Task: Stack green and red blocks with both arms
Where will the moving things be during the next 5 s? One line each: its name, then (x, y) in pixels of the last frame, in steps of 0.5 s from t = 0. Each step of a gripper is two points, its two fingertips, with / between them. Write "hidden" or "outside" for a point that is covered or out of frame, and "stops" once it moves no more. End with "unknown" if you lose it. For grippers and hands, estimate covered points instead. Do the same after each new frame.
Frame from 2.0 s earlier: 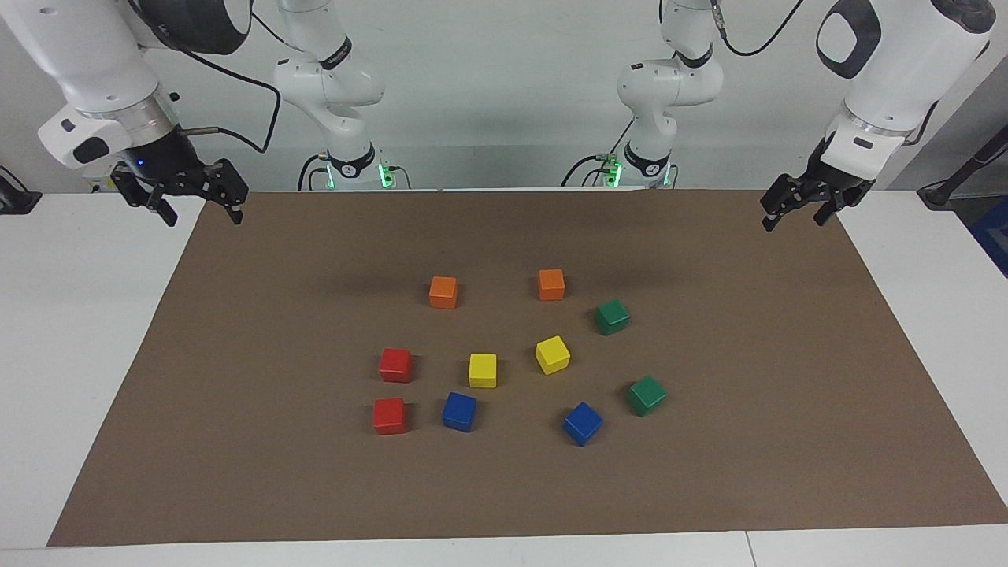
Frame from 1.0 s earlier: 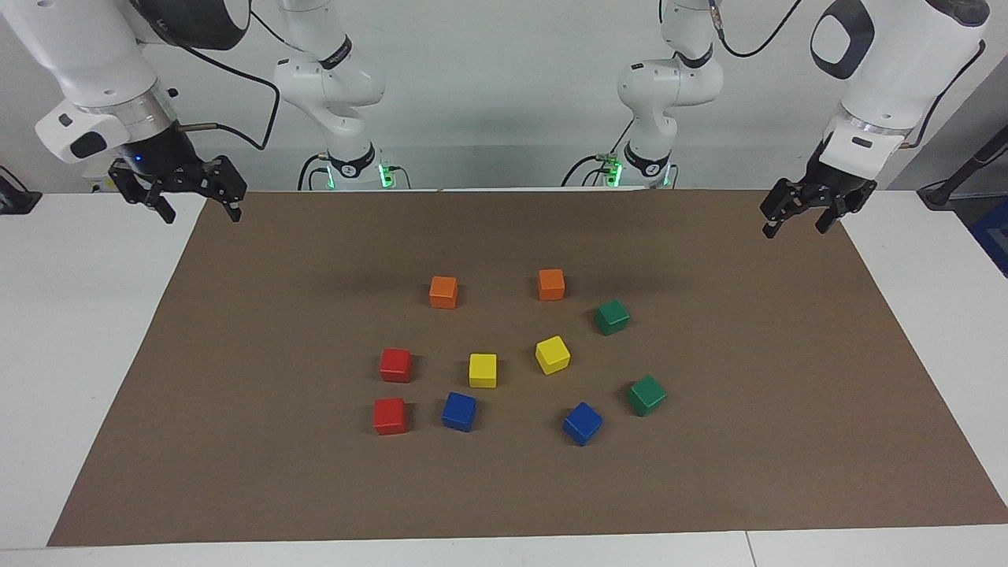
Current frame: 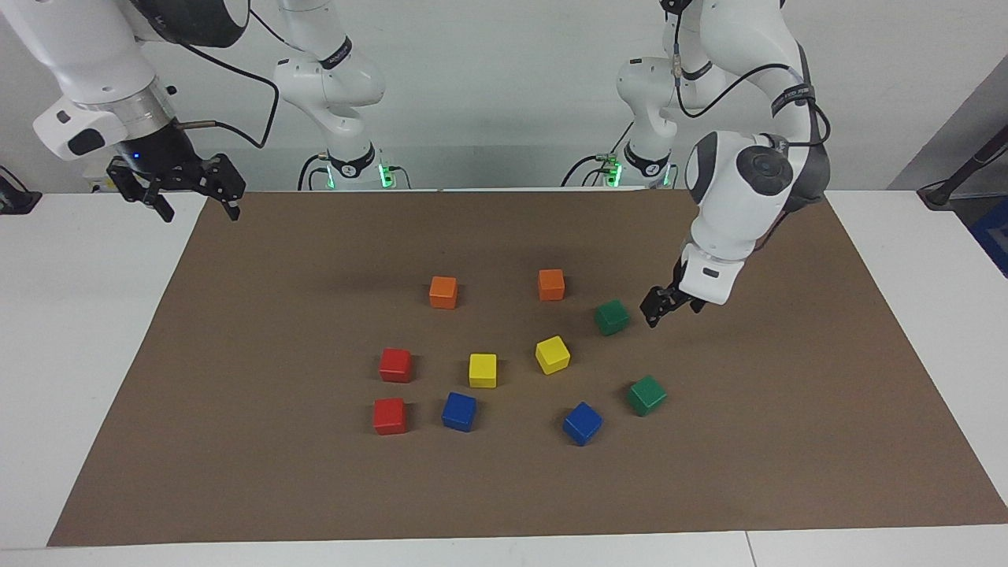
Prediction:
green block: (611, 317) (611, 317) (611, 317) (611, 317) (612, 317) (694, 308) (747, 308) (739, 316) (742, 328) stops
red block: (395, 365) (395, 365) (395, 365) (395, 365) (395, 365) (395, 365) (395, 365) (395, 365) (391, 365) (369, 362) (313, 357)
robot's left gripper: (652, 325)/(692, 311) (614, 343)/(650, 326) (608, 338)/(643, 321) (597, 330)/(631, 313) (603, 329)/(623, 320) (678, 314)/(701, 309) (734, 313)/(757, 311) (723, 323)/(747, 321) (731, 334)/(754, 333) stops
robot's right gripper: (172, 217)/(233, 216) (183, 218)/(244, 215) (276, 244)/(328, 246) (341, 310)/(388, 315) (363, 335)/(406, 343) (366, 350)/(409, 357) (369, 358)/(412, 365) (372, 362)/(412, 369) (379, 365)/(405, 370) (353, 360)/(379, 363) (287, 356)/(315, 354)

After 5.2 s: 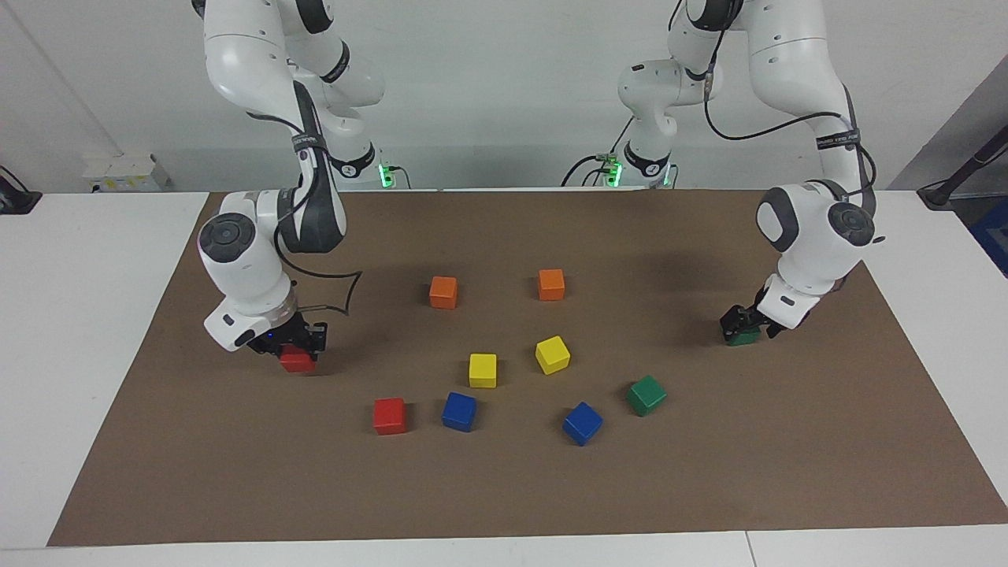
green block: (646, 395) (646, 395) (646, 395) (646, 395) (646, 395) (646, 395) (656, 391) (719, 342) (744, 327) (762, 317) (760, 318)
red block: (389, 416) (389, 416) (389, 416) (389, 416) (389, 416) (389, 416) (389, 416) (389, 416) (387, 415) (368, 403) (307, 365)
robot's left gripper: (732, 337)/(771, 333) (718, 356)/(758, 342) (671, 413)/(706, 390) (648, 411)/(685, 387) (643, 422)/(679, 399) (639, 421)/(673, 399) (641, 411)/(661, 397) (704, 360)/(728, 350) (743, 323)/(768, 321) stops
robot's right gripper: (285, 358)/(312, 357) (284, 363)/(311, 362) (271, 361)/(315, 362) (300, 350)/(350, 354) (345, 381)/(394, 387) (368, 405)/(415, 409) (362, 413)/(410, 415) (367, 420)/(410, 422) (376, 423)/(404, 424) (357, 412)/(385, 412) (288, 367)/(318, 365)

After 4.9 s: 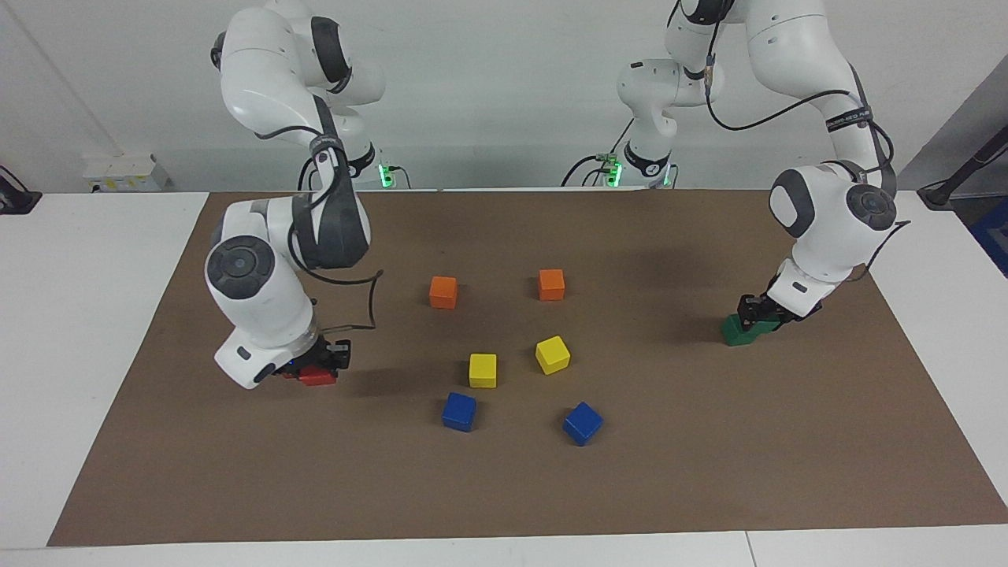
red block: (315, 369) (280, 353) (285, 351) stops
robot's left gripper: (749, 327)/(774, 326) (747, 328)/(771, 327) (744, 330)/(768, 328) (736, 327)/(778, 324) (754, 295)/(799, 292) (772, 235)/(820, 233) (782, 230)/(830, 227) (773, 235)/(821, 234) (773, 236)/(821, 234) (770, 235)/(820, 234) (749, 230)/(802, 229)
robot's right gripper: (301, 375)/(332, 372) (267, 360)/(296, 358) (271, 360)/(300, 358) (270, 359)/(299, 357) (271, 358)/(299, 357) (275, 361)/(303, 361) (269, 356)/(316, 355) (263, 337)/(312, 336) (227, 267)/(284, 266) (211, 232)/(269, 230) (211, 218)/(268, 216)

